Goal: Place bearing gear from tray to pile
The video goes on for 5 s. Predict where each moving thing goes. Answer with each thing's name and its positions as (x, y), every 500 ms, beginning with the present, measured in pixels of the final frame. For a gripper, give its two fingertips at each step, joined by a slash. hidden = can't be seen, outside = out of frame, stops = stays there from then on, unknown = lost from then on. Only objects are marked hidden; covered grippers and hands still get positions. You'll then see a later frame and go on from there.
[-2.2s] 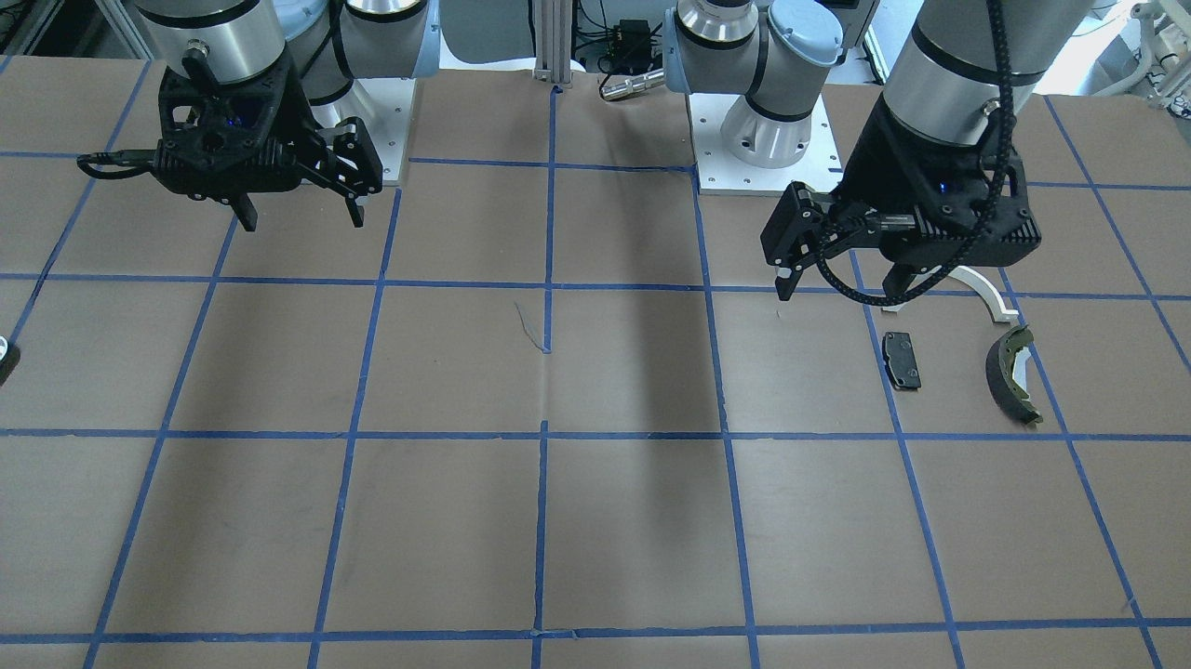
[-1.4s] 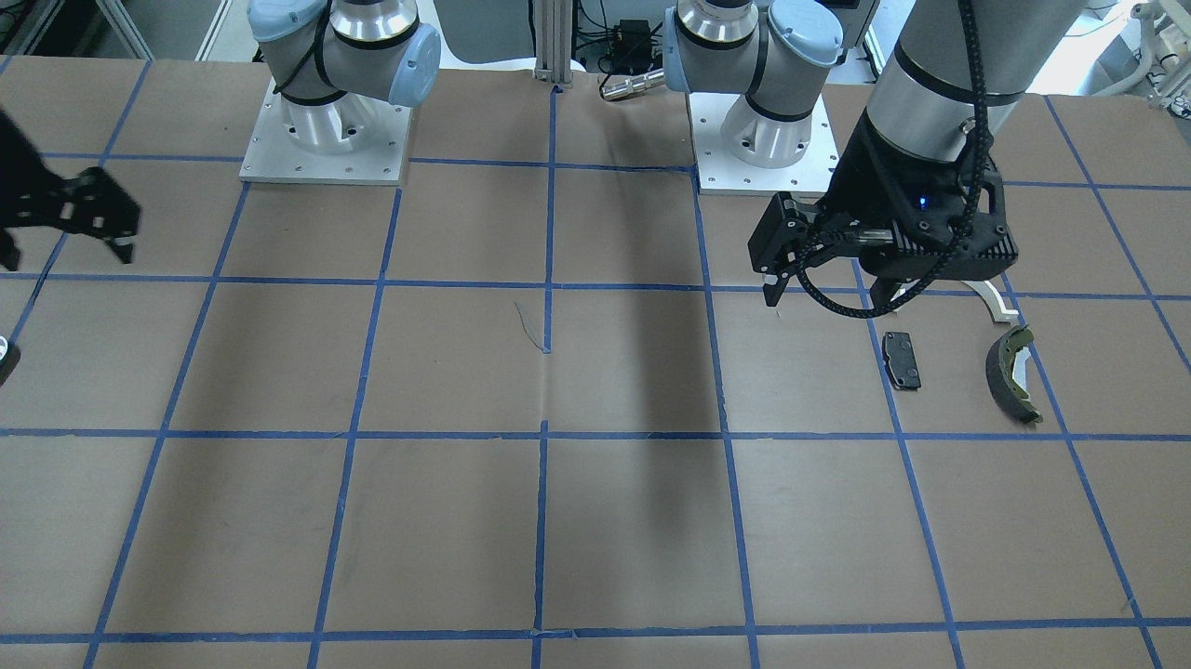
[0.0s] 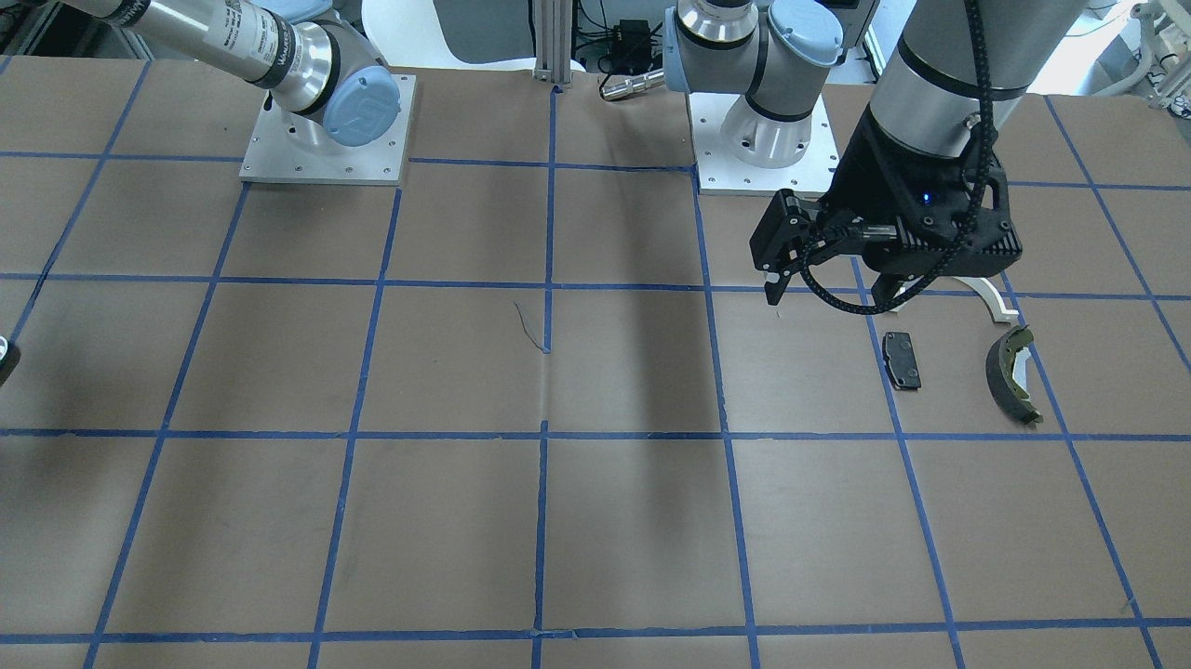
robot's left gripper: (872, 300)/(774, 297) (872, 300)/(774, 297) (876, 300)/(778, 297) (880, 299)/(783, 297) (880, 299)/(783, 297) (881, 301)/(784, 299) (882, 301)/(784, 298) (858, 312)/(764, 309) (752, 370)/(673, 366) (660, 376)/(595, 375) (646, 362)/(585, 361)
robot's right gripper: outside outside outside (22, 459)/outside (300, 452)/(281, 452) (536, 387)/(519, 384) (609, 357)/(590, 354) (574, 401)/(507, 395) (387, 442)/(312, 450) (159, 406)/(71, 431) outside

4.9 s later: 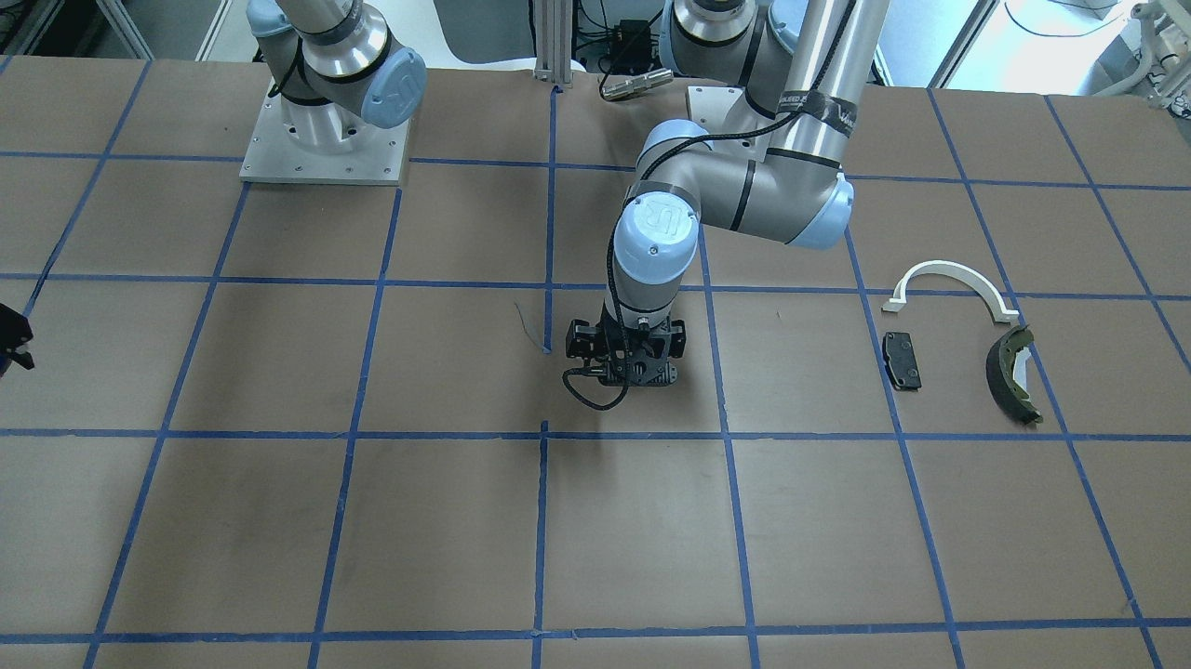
robot's left gripper: (650, 365)/(589, 365) (634, 355)/(574, 353) (618, 357)/(587, 356) (614, 359)/(597, 358) (689, 362)/(672, 361) (868, 341)/(851, 342) (948, 329)/(932, 329) (963, 333)/(936, 334) (996, 328)/(934, 330) (1008, 321)/(940, 322) (988, 300)/(907, 307)
robot's right gripper: (27, 366)/outside outside outside outside outside outside outside outside outside outside (75, 438)/(55, 449)

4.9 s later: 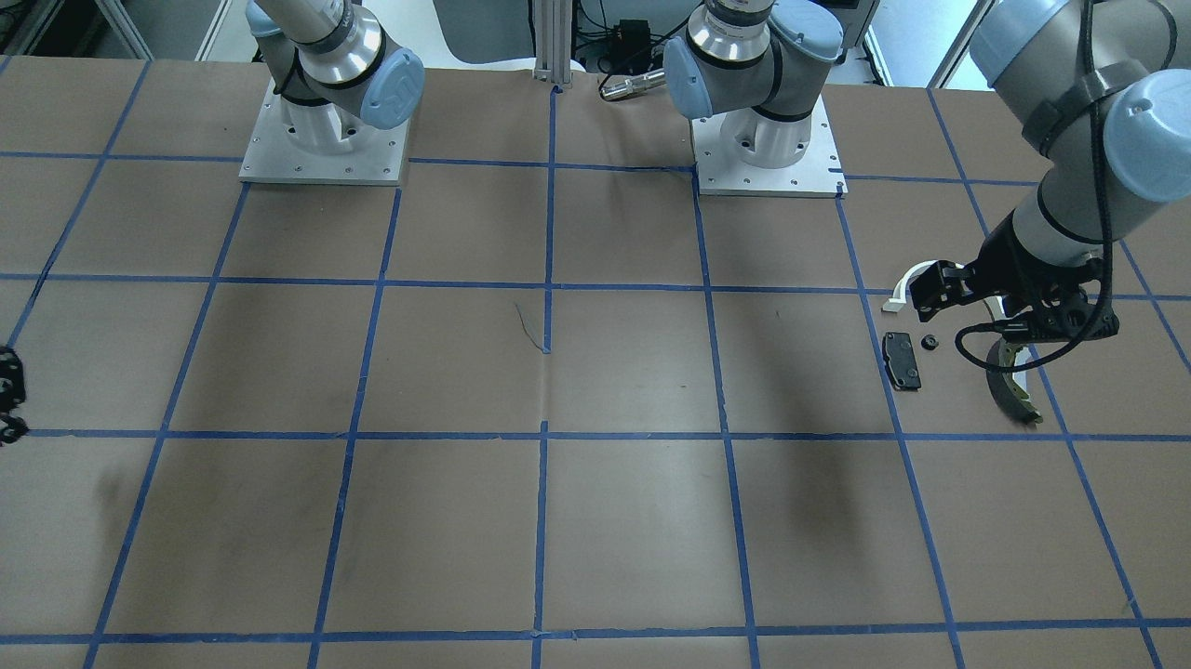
robot's left gripper: (1002, 311)/(925, 315) (915, 258)/(826, 268) (840, 254)/(749, 262) (837, 264)/(747, 272) (834, 268)/(744, 276) (764, 333)/(686, 339) (643, 390)/(575, 394) (593, 398)/(530, 400) (578, 398)/(535, 398) (573, 396)/(556, 396) (713, 360)/(694, 361)
robot's right gripper: (12, 426)/outside (268, 440)/(249, 448) (469, 404)/(452, 406) (548, 377)/(532, 376) (524, 403)/(461, 399) (412, 395)/(330, 391) (351, 238)/(262, 235) (340, 178)/(249, 175) (299, 239)/(191, 236) (306, 238)/(200, 235) (316, 245)/(213, 242)

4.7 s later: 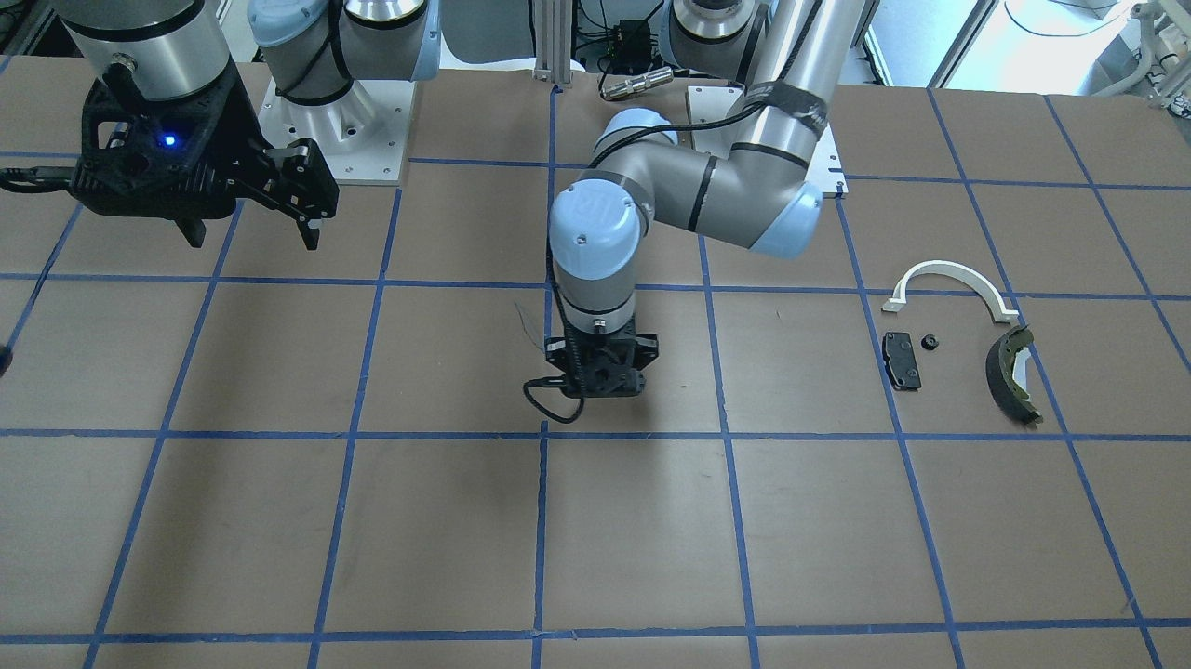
robot's left gripper: (612, 383)/(594, 384) (812, 346)/(793, 346) (964, 332)/(946, 331) (1008, 341)/(990, 340) (983, 347)/(964, 345) (1022, 344)/(958, 339) (1053, 319)/(973, 315) (934, 268)/(843, 276) (897, 260)/(806, 271) (881, 293)/(790, 299) (879, 293)/(787, 296)
robot's right gripper: (310, 241)/(206, 239) (325, 247)/(224, 245) (333, 250)/(234, 249) (335, 258)/(236, 257) (335, 264)/(237, 263) stops

